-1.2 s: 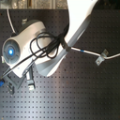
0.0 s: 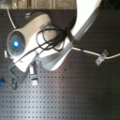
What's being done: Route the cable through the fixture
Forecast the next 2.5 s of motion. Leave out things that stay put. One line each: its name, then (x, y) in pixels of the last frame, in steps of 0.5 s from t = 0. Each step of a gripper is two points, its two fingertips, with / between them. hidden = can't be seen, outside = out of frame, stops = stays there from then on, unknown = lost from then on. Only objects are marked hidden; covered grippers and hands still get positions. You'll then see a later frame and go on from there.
robot's right gripper: (37, 52)/(37, 51) (34, 53)/(35, 52) (34, 52)/(34, 51) (36, 53)/(36, 52) (35, 50)/(36, 49) (33, 52)/(34, 50)

